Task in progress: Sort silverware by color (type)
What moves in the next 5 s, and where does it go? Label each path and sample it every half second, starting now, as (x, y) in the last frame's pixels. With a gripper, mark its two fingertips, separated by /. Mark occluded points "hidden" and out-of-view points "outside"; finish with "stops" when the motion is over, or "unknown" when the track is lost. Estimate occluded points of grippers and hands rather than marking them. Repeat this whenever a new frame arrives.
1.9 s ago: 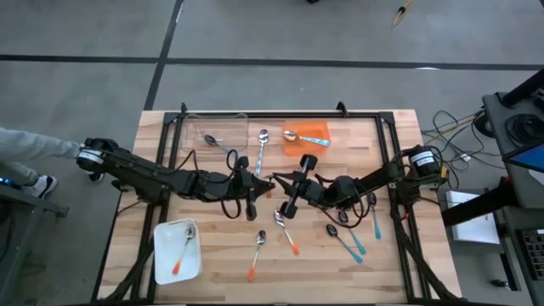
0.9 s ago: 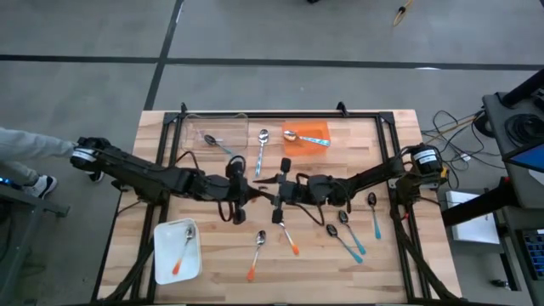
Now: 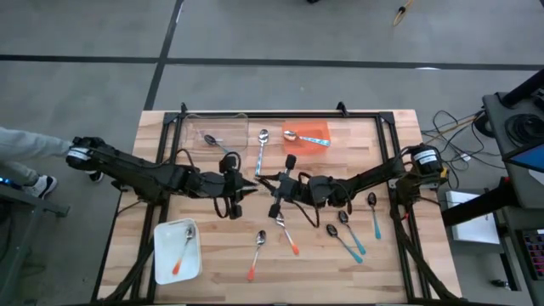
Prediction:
silver spoon with orange handle: (251, 188) (255, 175) (254, 176) (253, 176) (250, 178) (218, 196) (187, 232) hidden hidden hidden hidden
robot's left gripper: (256, 186)/(257, 190) (260, 168)/(264, 181) (264, 166)/(269, 175) (266, 168)/(266, 169) (258, 172)/(259, 172) (225, 195)/(225, 195) (190, 233)/(190, 233) (179, 247)/(179, 247) (181, 248)/(181, 248) (182, 246)/(182, 246) (183, 255)/(183, 255)
robot's right gripper: (255, 174)/(255, 174) (263, 161)/(263, 161) (260, 164)/(260, 164) (260, 161)/(261, 161) (260, 163)/(263, 157) (267, 151)/(271, 145) (269, 146)/(273, 140) (270, 143)/(275, 137) stops

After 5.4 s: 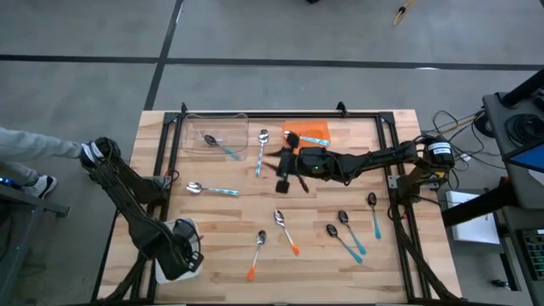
silver spoon with orange handle: (189, 246) (202, 239) (218, 226) (234, 201) (236, 192) (237, 192) (242, 183) (246, 174) stops
robot's left gripper: (186, 255)/(186, 255) (185, 253)/(185, 253) (221, 225)/(221, 225) (237, 199)/(237, 199) (240, 195)/(240, 195) (241, 196)/(241, 196) (235, 181)/(237, 185) (240, 169)/(244, 175) (246, 162)/(251, 167) (251, 161)/(255, 165) (255, 160)/(256, 161)
robot's right gripper: (261, 162)/(263, 156) (262, 174)/(262, 169) (258, 190)/(256, 185) (256, 197)/(253, 186) (250, 195)/(247, 182) (244, 188)/(243, 186) (247, 176)/(247, 176) (256, 162)/(256, 162) stops

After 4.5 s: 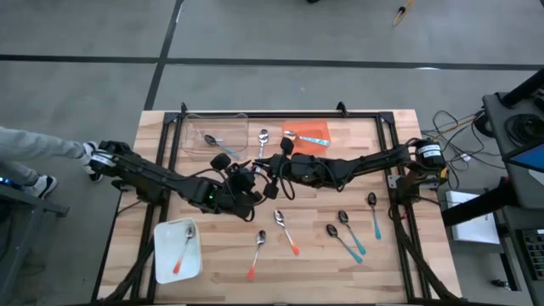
silver spoon with orange handle: (246, 173) (247, 174) (247, 175) (250, 177) (252, 179) (255, 181) (254, 178) stops
robot's left gripper: (251, 160)/(255, 165) (256, 160)/(256, 161) (257, 162)/(258, 163) (260, 168)/(260, 168) (259, 172)/(259, 172) (252, 180)/(253, 183) (258, 182)/(260, 191) (257, 177)/(260, 186) (257, 171)/(260, 180) (263, 162)/(267, 169) (265, 162)/(266, 164)

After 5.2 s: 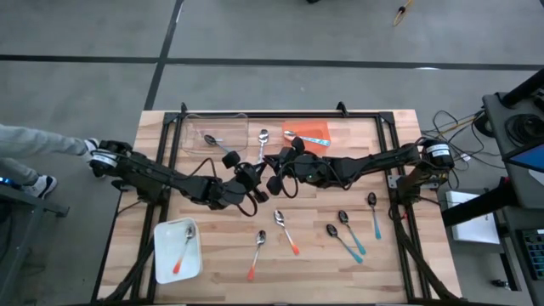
silver spoon with orange handle: (252, 174) (252, 177) (232, 195) (200, 222) (175, 244) (180, 249) stops
robot's left gripper: (266, 163)/(266, 163) (265, 168)/(265, 168) (244, 193)/(244, 193) (190, 229)/(190, 229) (182, 238)/(182, 238) (183, 240)/(184, 240) (182, 242)/(183, 242) (182, 245)/(182, 245) (180, 246)/(183, 247) (208, 230)/(210, 234) (244, 202)/(244, 204)
robot's right gripper: (264, 158)/(264, 157) (261, 158)/(265, 151) (262, 151)/(267, 142) (264, 149)/(270, 140) (266, 149)/(271, 140) (266, 149)/(271, 140) (266, 149)/(271, 140) (266, 149)/(271, 140) (266, 149)/(271, 140) (266, 152)/(271, 143) (266, 166)/(270, 157)

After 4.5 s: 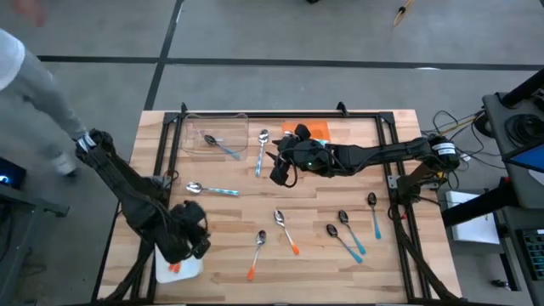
black spoon with blue handle: (351, 232) (351, 232) (351, 232) (351, 232) (351, 232) (351, 232) (351, 232) (351, 232) (351, 230) (346, 224) (337, 217)
robot's left gripper: (208, 230)/(210, 234) (244, 202)/(244, 204) (249, 171)/(249, 173) (248, 161)/(248, 163) stops
robot's right gripper: (266, 152)/(271, 143) (266, 166)/(270, 157) (289, 172)/(294, 164) (304, 200)/(311, 195) (334, 216)/(340, 210) (353, 226)/(358, 221) (349, 232)/(354, 228) (349, 232)/(351, 230) (349, 230)/(349, 230) (345, 223)/(345, 223) (335, 217)/(335, 217)

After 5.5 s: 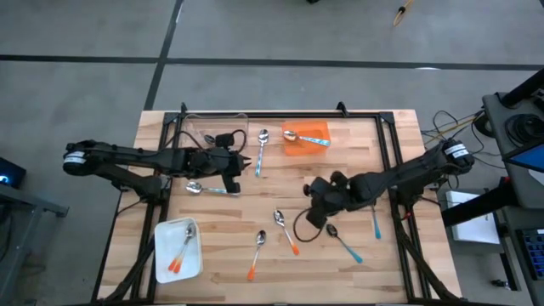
black spoon with blue handle: (317, 201) (285, 156) (256, 132) (232, 124) (226, 126) stops
robot's left gripper: (250, 159)/(250, 162) (238, 154)/(239, 156) (221, 148)/(222, 151) (214, 146)/(215, 148) (214, 146)/(215, 148) (216, 146)/(217, 149) (222, 138)/(223, 140) (226, 139)/(227, 141) (218, 131)/(220, 133) (207, 124)/(211, 128) (202, 114)/(210, 121)
robot's right gripper: (314, 199)/(314, 199) (278, 156)/(278, 156) (248, 129)/(248, 129) (223, 115)/(223, 115) (217, 118)/(217, 118) stops

